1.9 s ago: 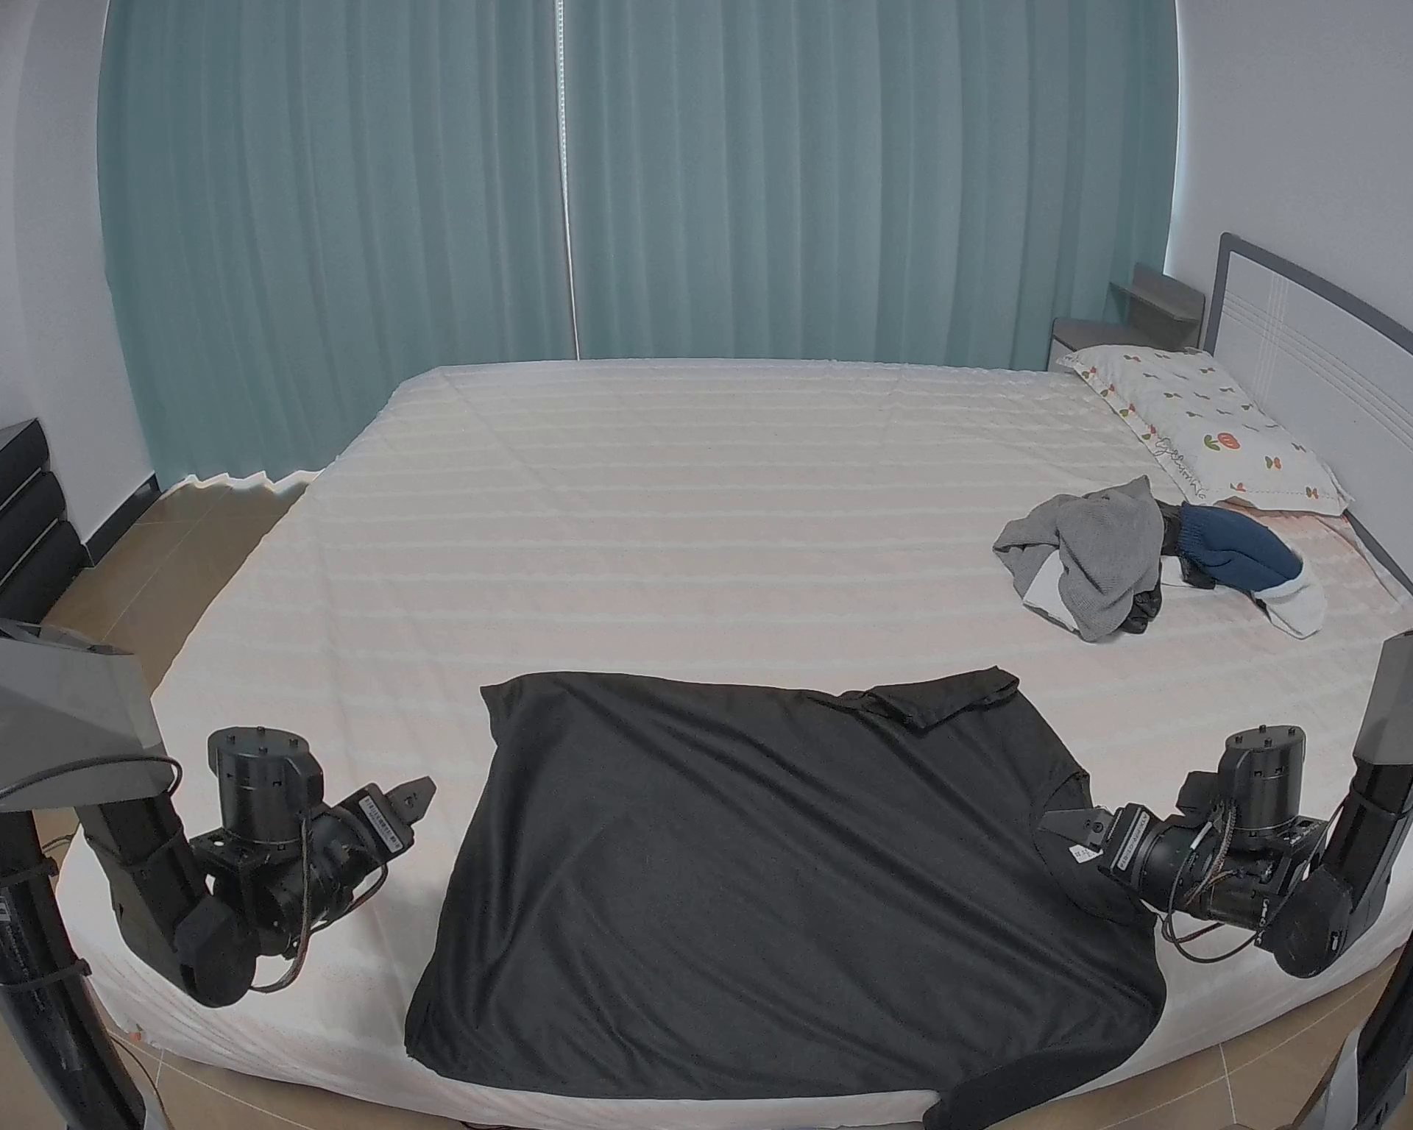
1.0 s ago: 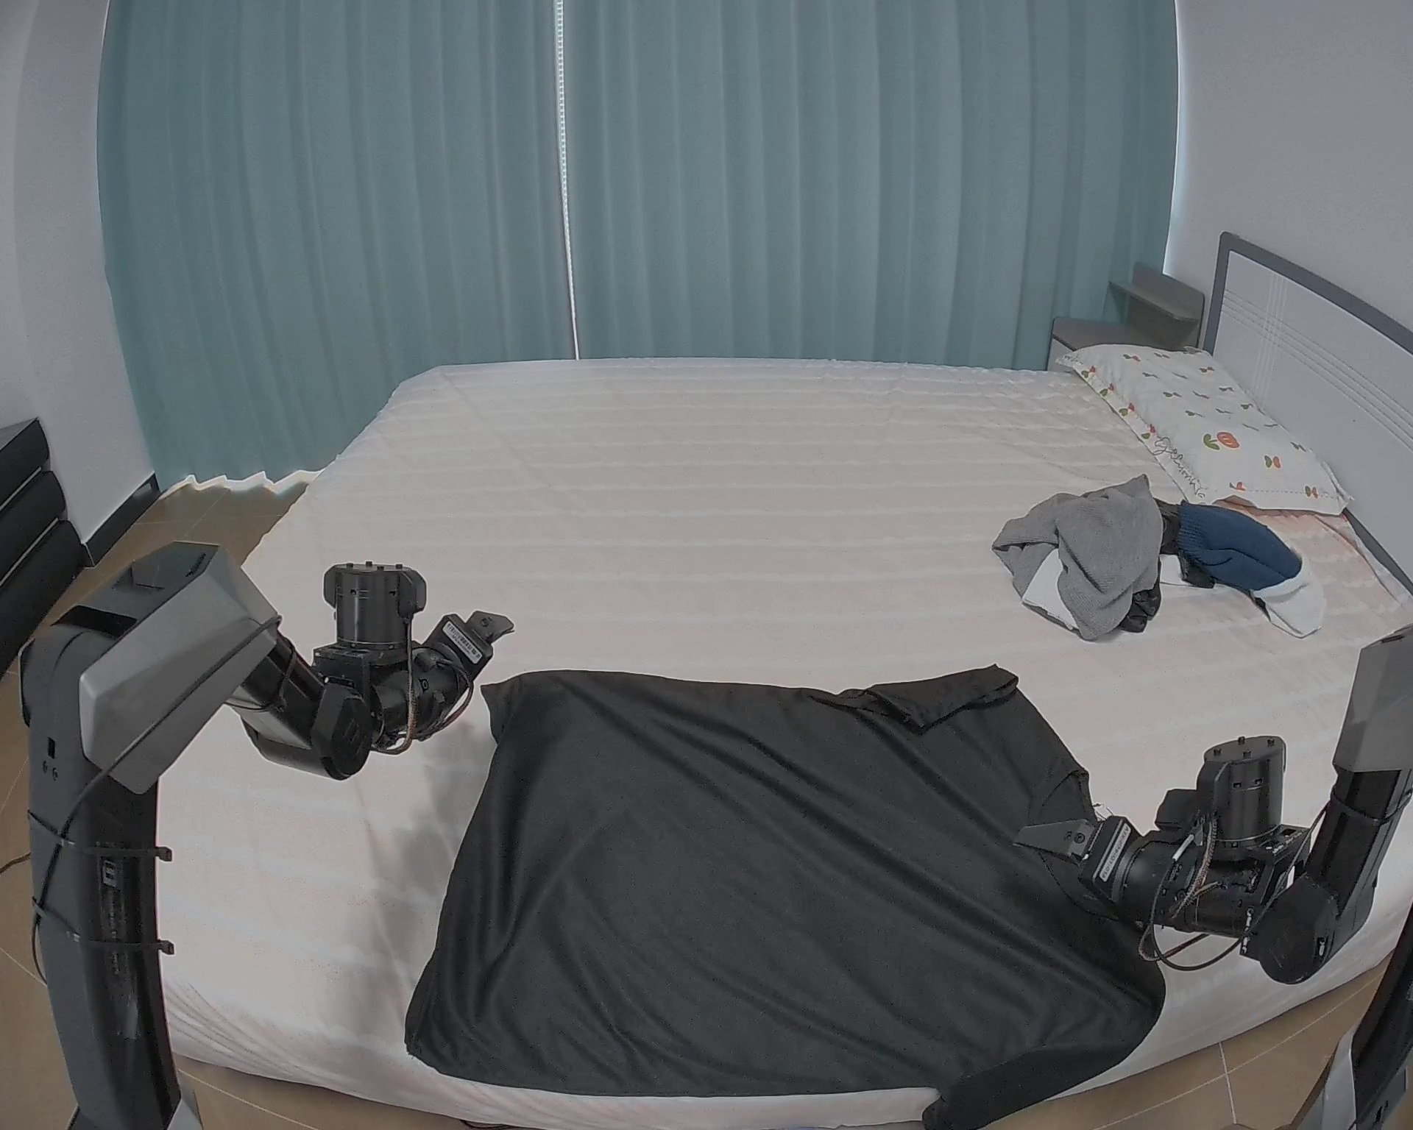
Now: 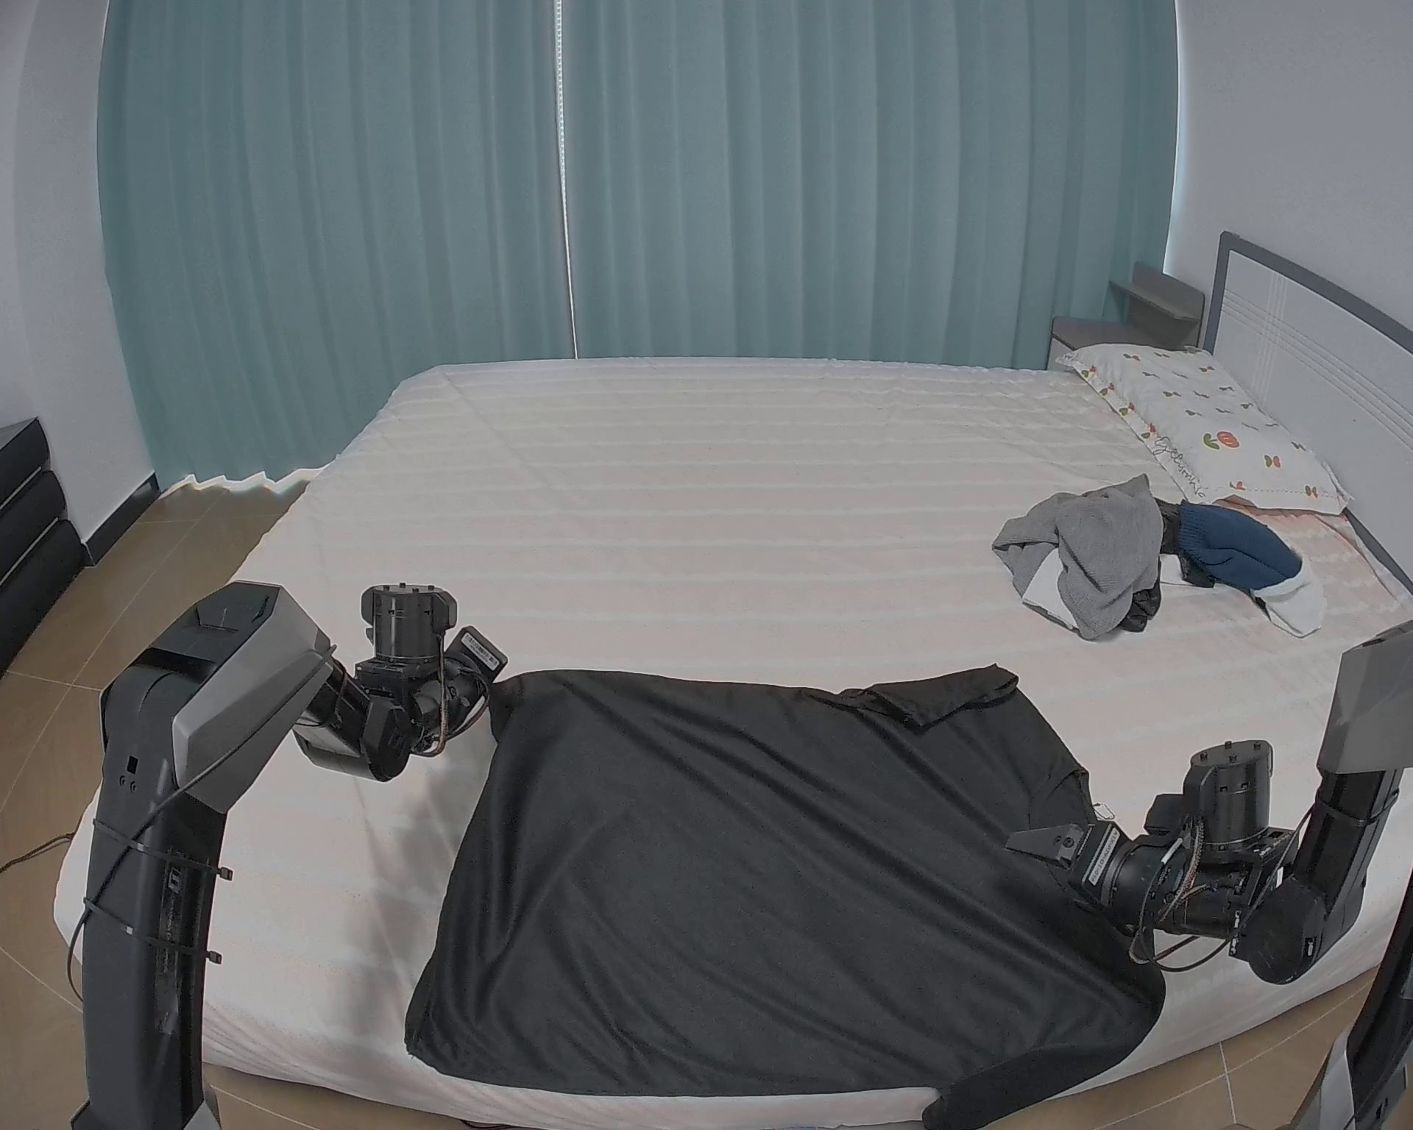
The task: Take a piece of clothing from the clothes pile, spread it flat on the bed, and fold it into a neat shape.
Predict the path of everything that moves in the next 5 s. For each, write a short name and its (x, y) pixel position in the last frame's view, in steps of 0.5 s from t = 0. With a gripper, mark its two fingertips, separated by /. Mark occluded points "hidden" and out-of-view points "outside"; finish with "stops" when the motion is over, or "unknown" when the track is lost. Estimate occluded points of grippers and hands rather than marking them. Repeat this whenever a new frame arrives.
robot's left gripper: (483, 668)/(485, 665) (475, 682)/(493, 660) (480, 704)/(514, 662) (475, 666)/(478, 663) (454, 660)/(474, 639) (432, 697)/(485, 637) (426, 716)/(473, 649) stops
robot's right gripper: (1015, 831)/(1071, 882) (1014, 830)/(1069, 880) (1012, 831)/(1068, 882) (1012, 827)/(1066, 880) (1005, 770)/(1057, 826) (949, 701)/(1002, 757) (896, 662)/(951, 715) (928, 510)/(974, 566) (923, 595)/(972, 650) (915, 647)/(966, 699) (922, 639)/(973, 696)

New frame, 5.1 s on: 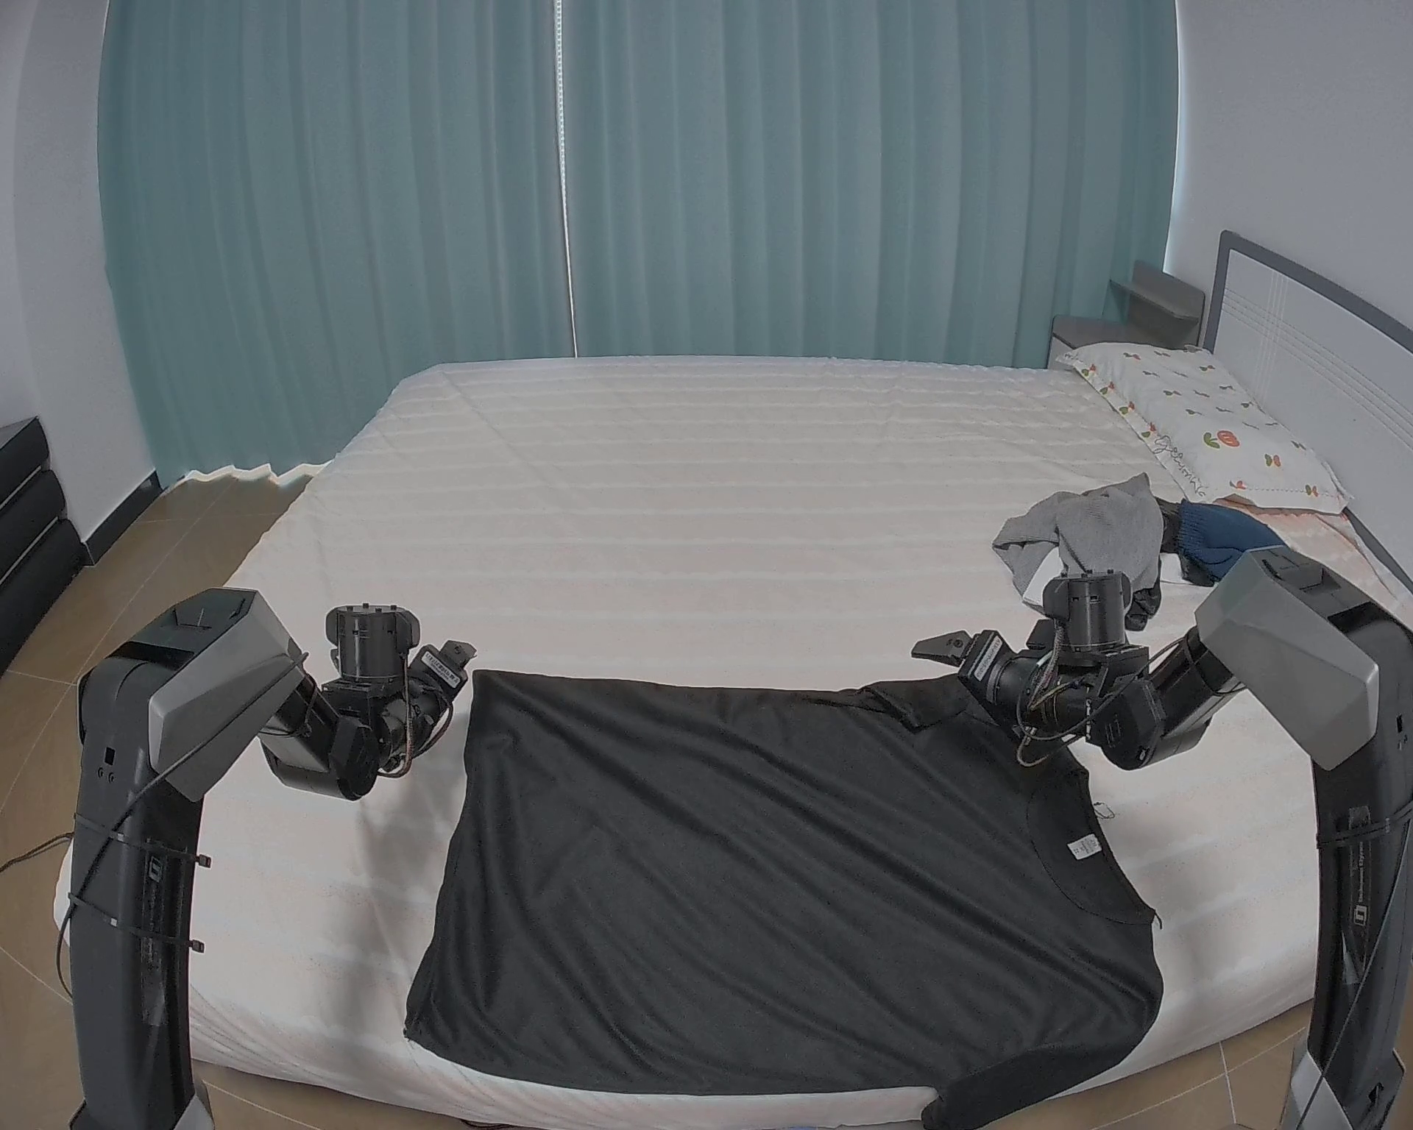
black T-shirt: (779, 894) (779, 894) (782, 890) (784, 887) (784, 887) (784, 887) (784, 885) (786, 880) (788, 867) stops
robot's left gripper: (421, 721)/(468, 655) (422, 723)/(469, 658) (422, 725)/(470, 659) (423, 714)/(470, 648) (440, 706)/(487, 641) (456, 710)/(504, 645) (465, 707)/(520, 650) (487, 695)/(525, 656) (481, 646)/(484, 642) (474, 648)/(477, 644) (473, 669)/(492, 652)
robot's right gripper: (918, 644)/(969, 702) (890, 677)/(944, 732) (893, 564)/(944, 619) (926, 565)/(980, 614) (971, 613)/(1028, 650) (971, 643)/(1019, 671) (1002, 623)/(1005, 625) (996, 626)/(999, 627) (1002, 592)/(1005, 594) (1004, 557)/(1007, 559) (992, 595)/(995, 597)

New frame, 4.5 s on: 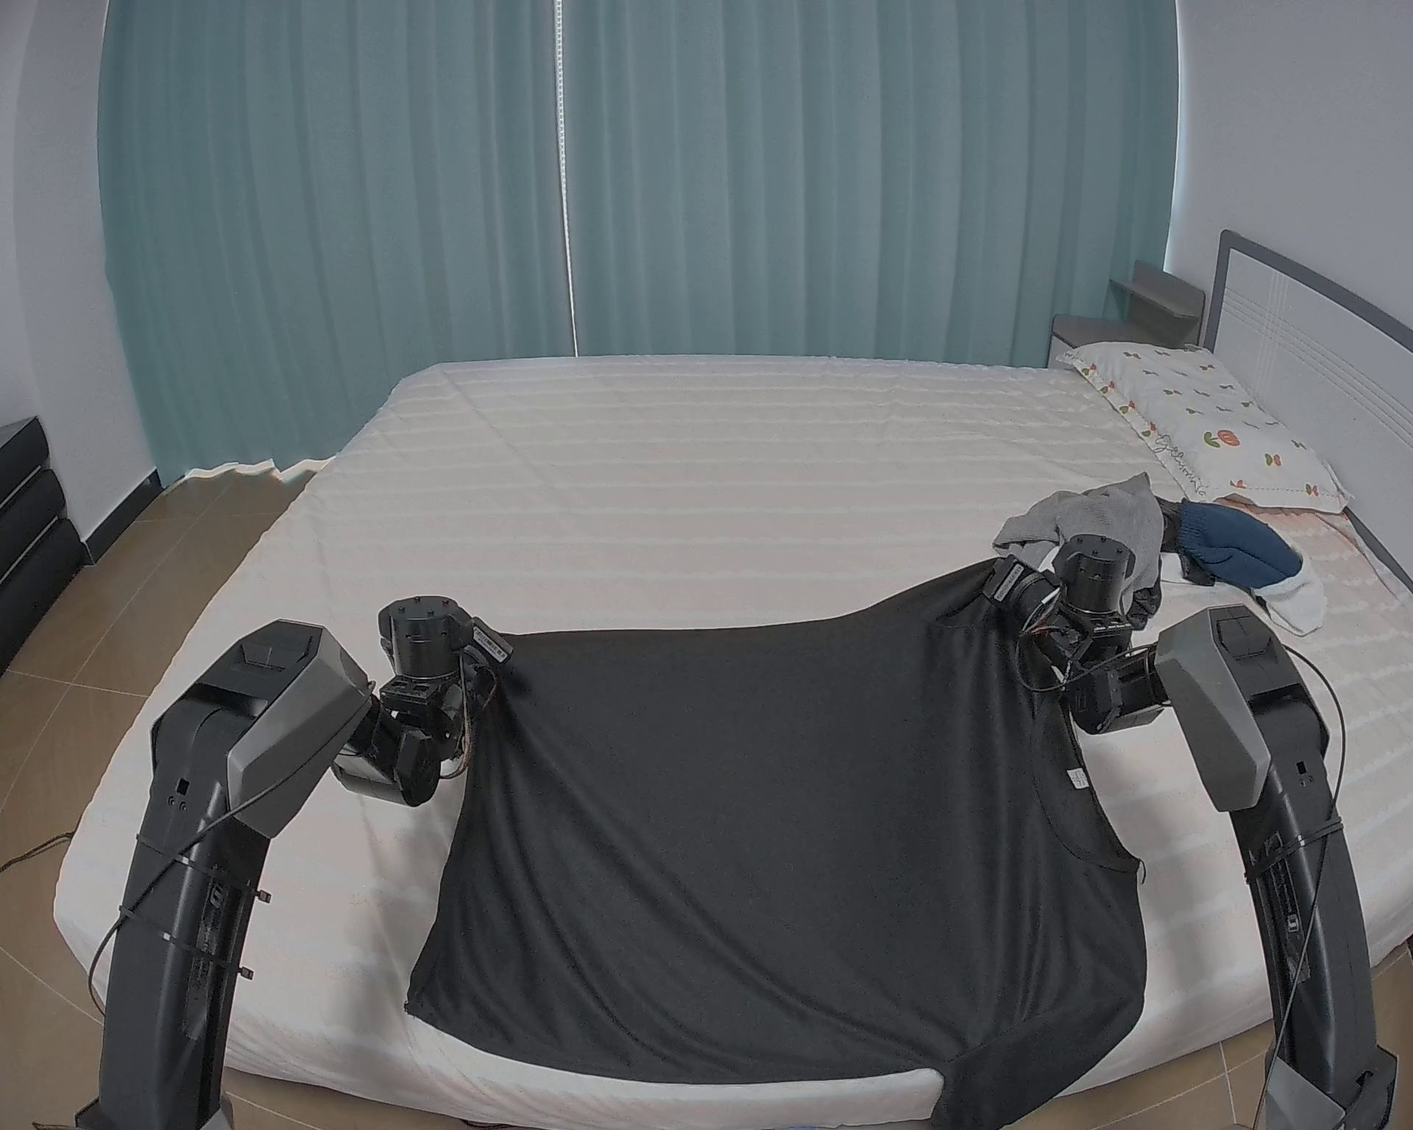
black T-shirt: (790, 854) (789, 861) (789, 867) (788, 870) (788, 870) (788, 870) (786, 852) (788, 797) (777, 792) (750, 800) (744, 782)
robot's left gripper: (474, 648)/(477, 644) (473, 669)/(492, 652) (452, 686)/(507, 632) (434, 698)/(490, 643) (404, 727)/(464, 668) (396, 854)/(461, 787) (402, 909)/(460, 836) (406, 916)/(460, 839) (408, 917)/(463, 840) (392, 929)/(451, 858) (390, 928)/(448, 857)
robot's right gripper: (1004, 557)/(1007, 559) (992, 595)/(995, 597) (983, 624)/(995, 630) (980, 607)/(1040, 637) (1022, 664)/(1084, 700) (1064, 785)/(1121, 836) (1080, 820)/(1130, 877) (1078, 824)/(1129, 879) (1074, 835)/(1127, 889) stops

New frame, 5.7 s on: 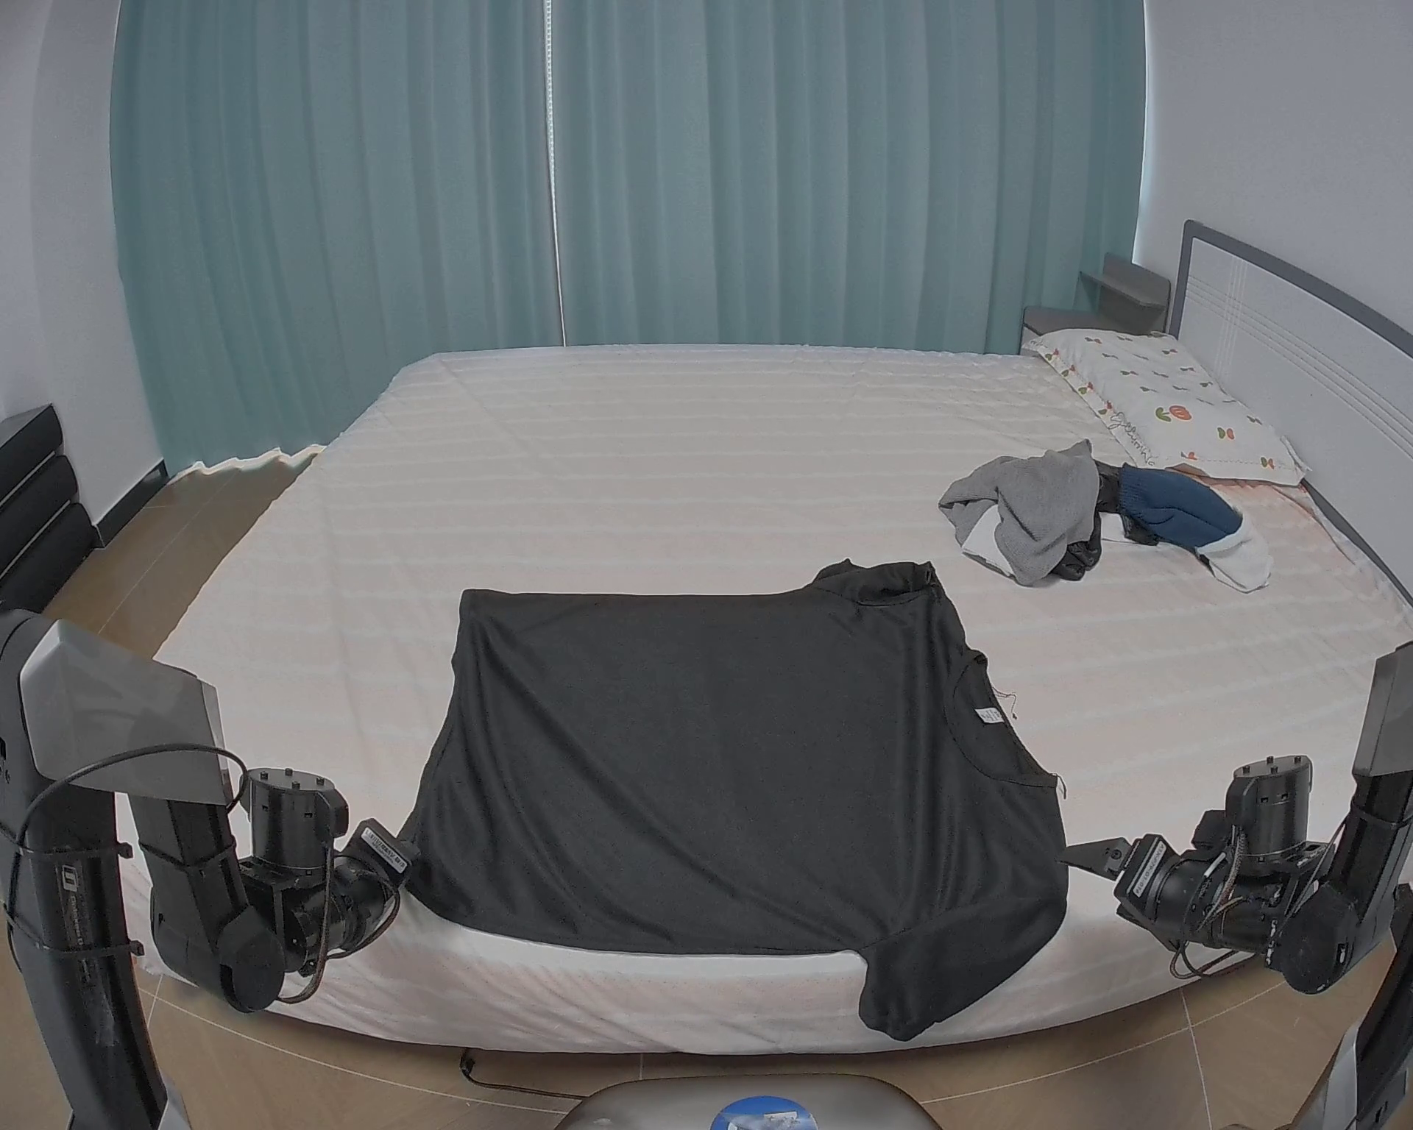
black T-shirt: (742, 775) (735, 772) (731, 770) (727, 760) (723, 750) (720, 739) (720, 742) (720, 742) (720, 742) (722, 744) (726, 770)
robot's left gripper: (397, 871)/(407, 858) (365, 894)/(368, 890) (352, 884)/(356, 880) (351, 878)/(355, 874) (343, 858)/(346, 854) (342, 860)/(345, 856) (345, 867)/(349, 863) (347, 870)/(350, 865) (348, 871)/(351, 867) (348, 873)/(351, 870) (334, 886)/(339, 883)
robot's right gripper: (1069, 845)/(1122, 898) (1058, 844)/(1110, 894) (1030, 837)/(1084, 882) (1037, 836)/(1040, 839) (1033, 760)/(1036, 763) (997, 729)/(1025, 751) (1005, 767)/(1062, 812) (954, 845)/(1014, 873) (938, 857)/(991, 879) (1002, 886)/(1005, 888) (1055, 933)/(1058, 934)

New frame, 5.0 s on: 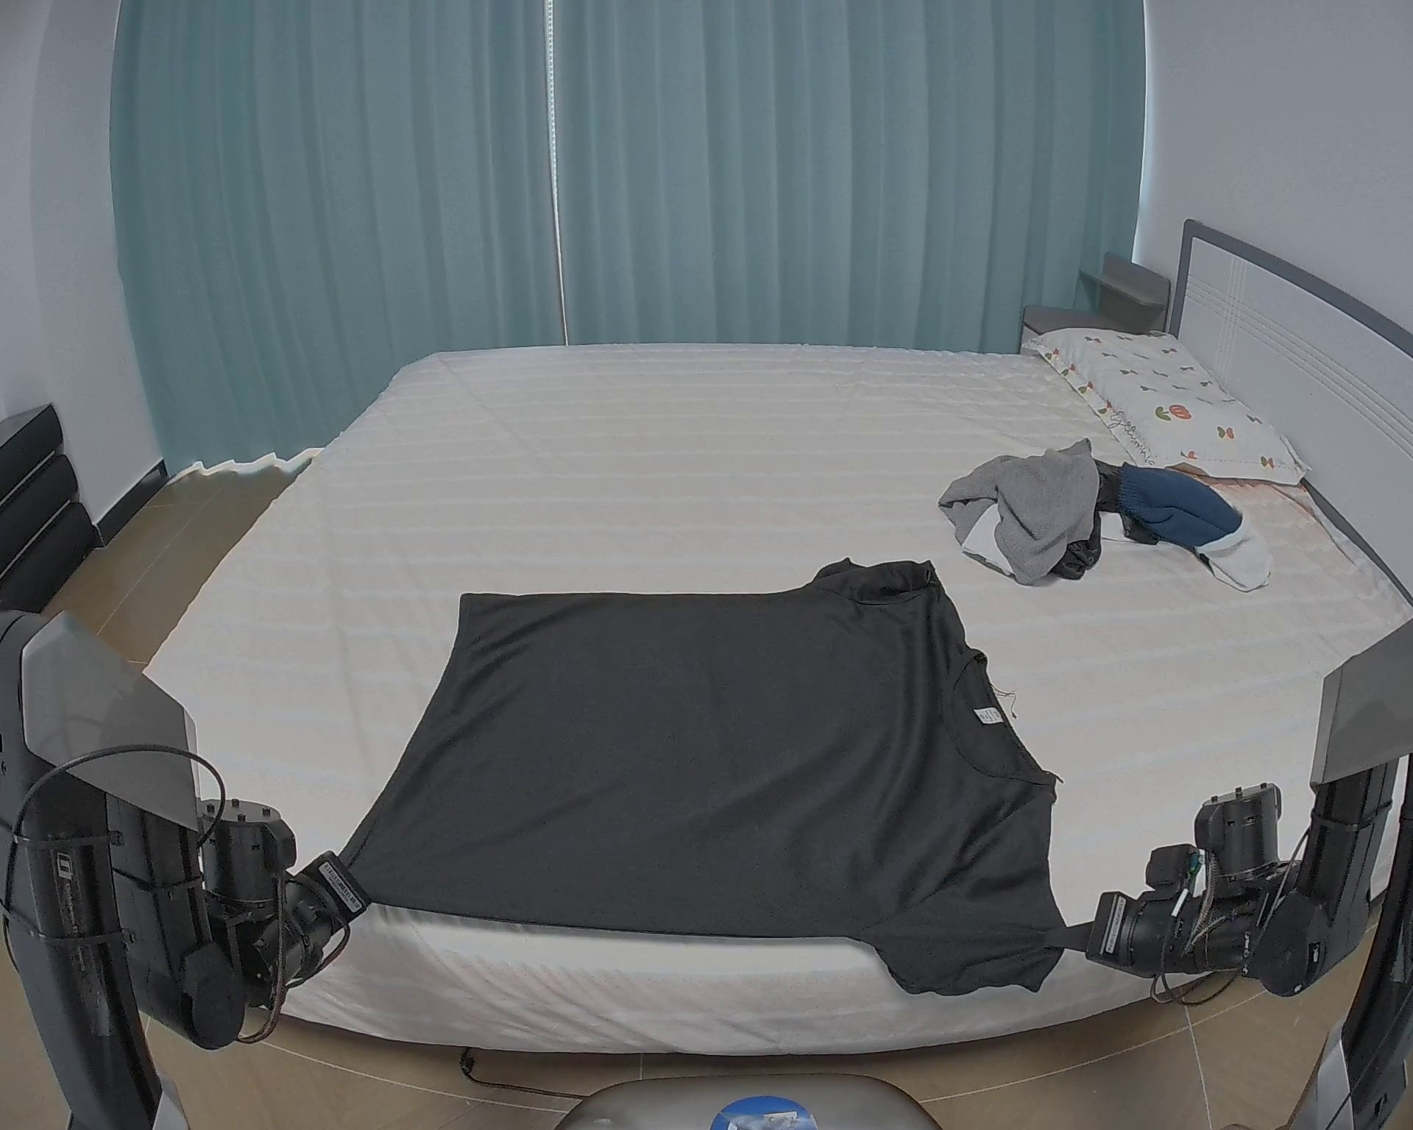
black T-shirt: (726, 770) (726, 786) (726, 816) (729, 838) (738, 851) (742, 836) (746, 812) (744, 797) stops
robot's left gripper: (334, 886)/(339, 883) (334, 919)/(338, 916) (337, 975)/(342, 974) (332, 1006)/(338, 1004) (328, 1001)/(334, 1000) (331, 994)/(337, 993) (335, 898)/(341, 896) (311, 847)/(316, 844) (303, 847)/(309, 845) (327, 828)/(333, 825) (348, 806)/(353, 804)
robot's right gripper: (1055, 933)/(1058, 934) (1082, 958)/(1085, 960) (1103, 974)/(1107, 975) (1119, 1006)/(1122, 1007) (1128, 1033)/(1132, 1033) (1138, 1008)/(1141, 1008) (1146, 914)/(1150, 915) (1140, 848)/(1144, 849) (1123, 870)/(1127, 870) (1120, 833)/(1123, 834) (1088, 804)/(1092, 805)

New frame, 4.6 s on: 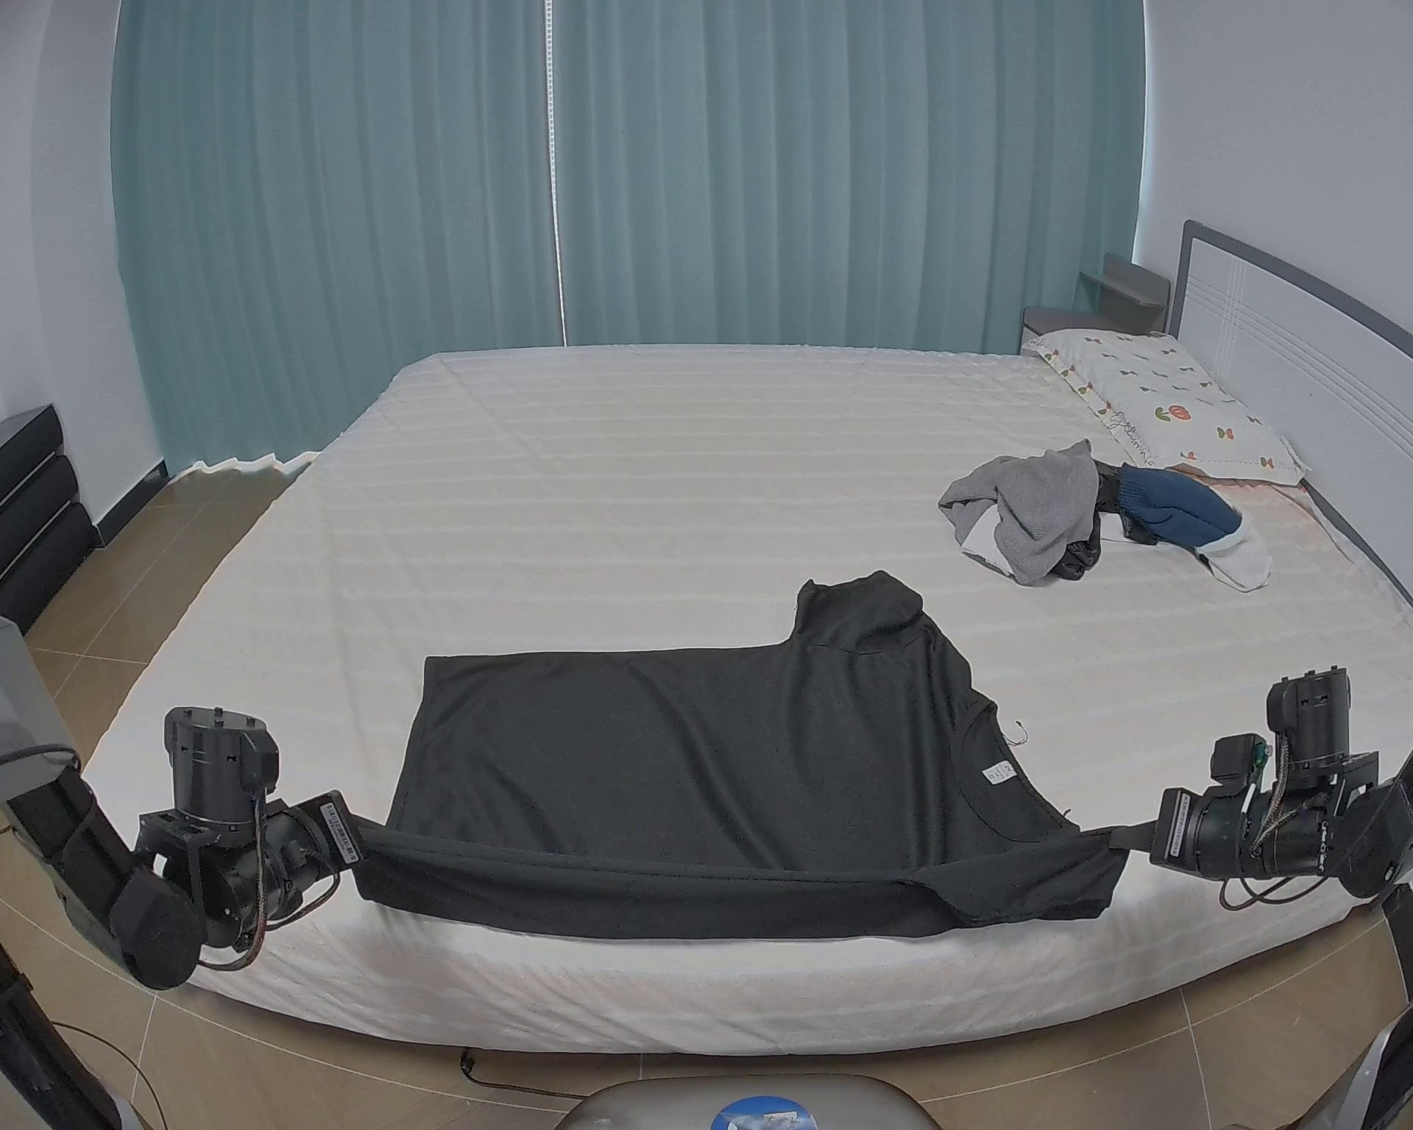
robot's left gripper: (333, 818)/(338, 816) (354, 805)/(359, 803) (380, 803)/(385, 801) (383, 800)/(388, 798) (352, 812)/(432, 775) (335, 831)/(408, 778) (363, 887)/(419, 815) (381, 911)/(434, 837) stops
robot's right gripper: (1116, 825)/(1120, 826) (1081, 799)/(1084, 800) (1061, 761)/(1064, 763) (1065, 753)/(1069, 755) (1020, 749)/(1076, 784) (1016, 742)/(1060, 820) (981, 744)/(1025, 822) (966, 746)/(1012, 822) (965, 761)/(1013, 838) (960, 764)/(1001, 828) (990, 795)/(993, 799)

